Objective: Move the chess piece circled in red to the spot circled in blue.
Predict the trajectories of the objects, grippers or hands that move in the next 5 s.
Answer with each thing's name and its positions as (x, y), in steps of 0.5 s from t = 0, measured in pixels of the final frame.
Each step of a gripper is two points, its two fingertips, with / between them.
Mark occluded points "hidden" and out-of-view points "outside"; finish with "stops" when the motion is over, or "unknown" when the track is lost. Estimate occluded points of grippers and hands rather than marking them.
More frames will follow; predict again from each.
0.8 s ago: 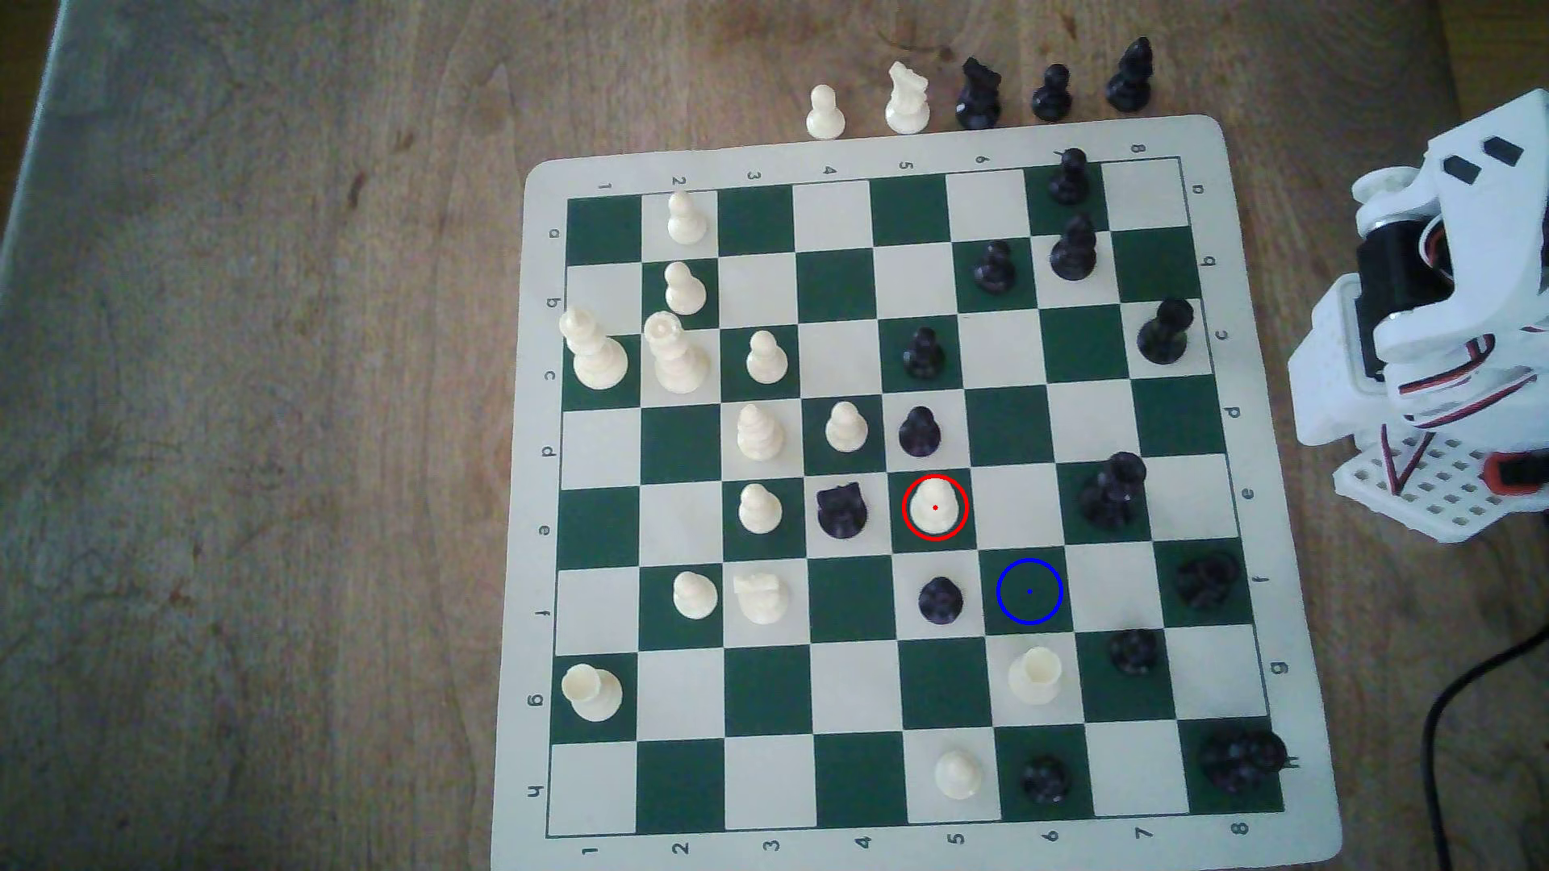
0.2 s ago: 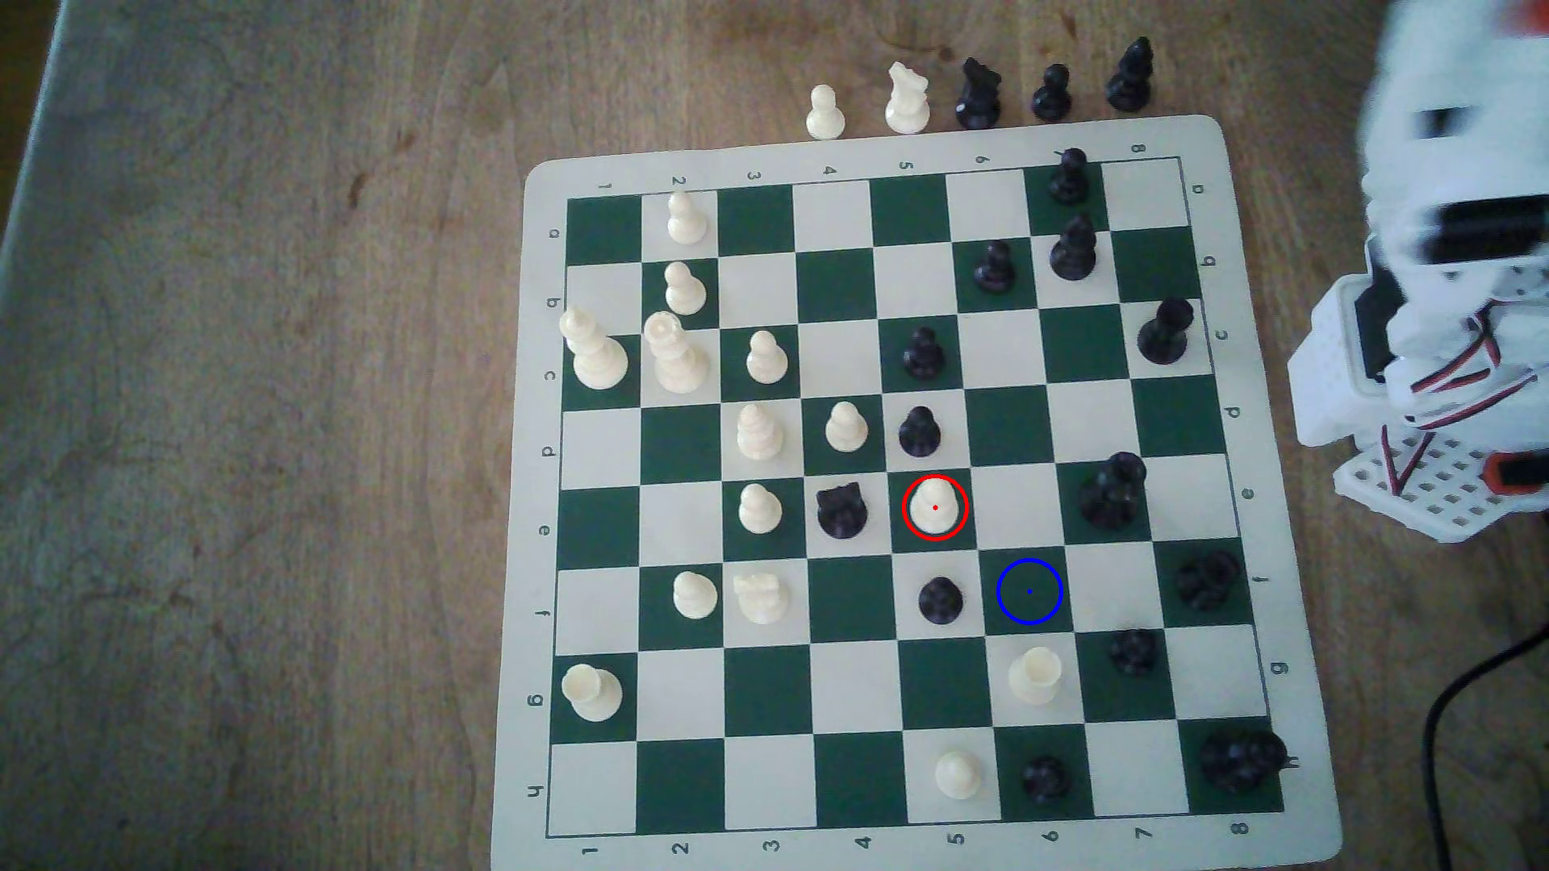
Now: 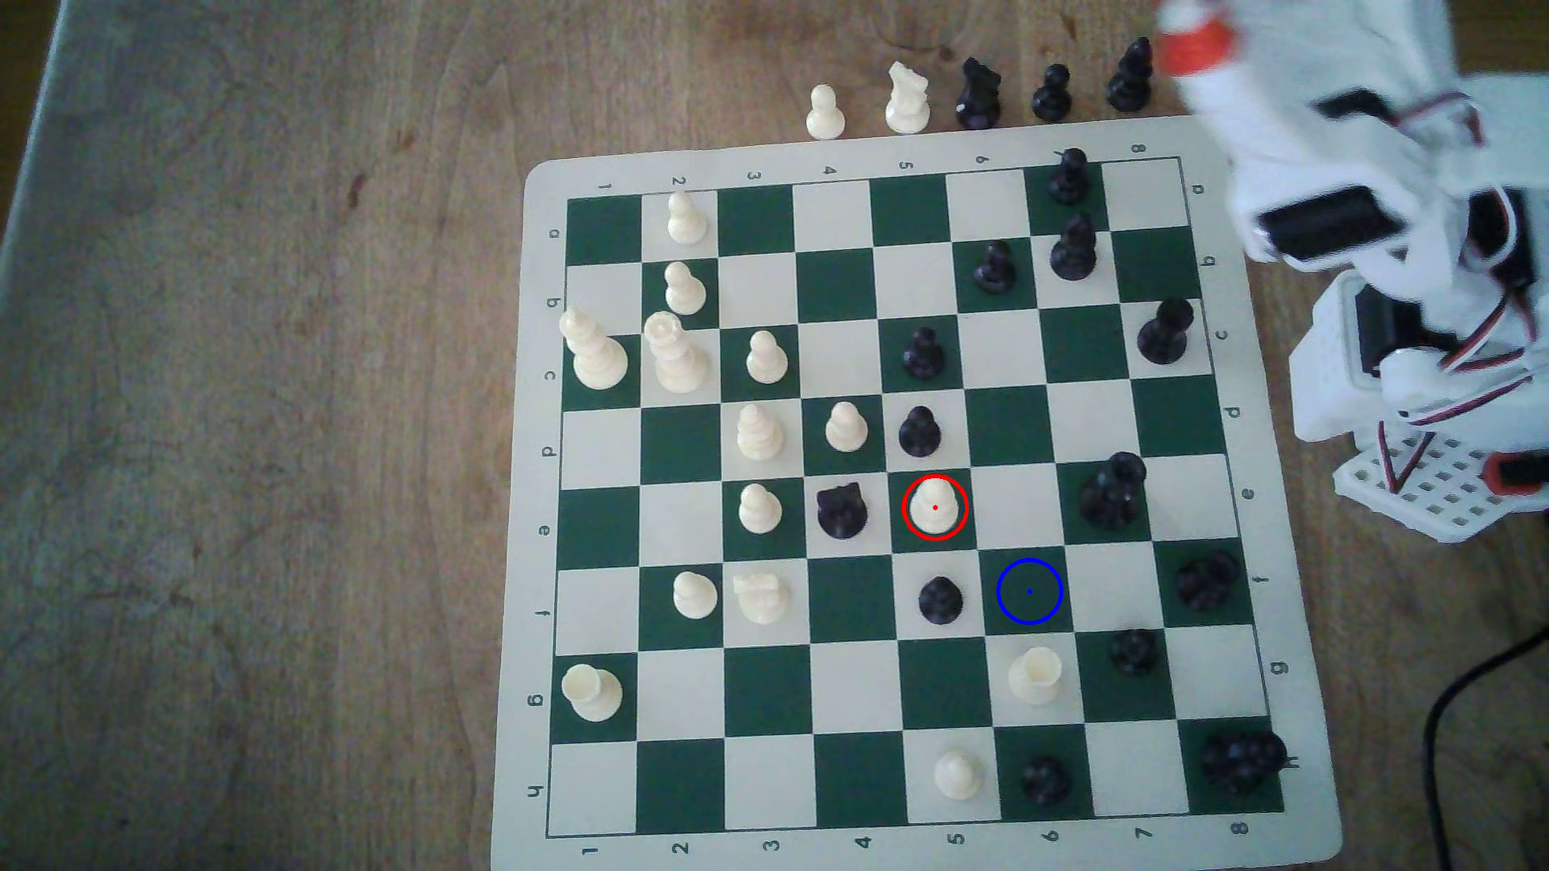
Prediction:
white chess bishop: (934, 506) (934, 506) (934, 506) (934, 506) (934, 506) hidden hidden hidden hidden hidden (1021, 593)
gripper: (1143, 42)/(1143, 41) (988, 255)/(987, 242) (998, 428)/(994, 411) (983, 493)/(981, 468) (942, 480)/(942, 434) (932, 507)/(932, 467) (936, 517)/(935, 480) (925, 525)/(924, 494) (930, 520)/(929, 504) (932, 519)/(929, 501) (1027, 615)/(1019, 597)

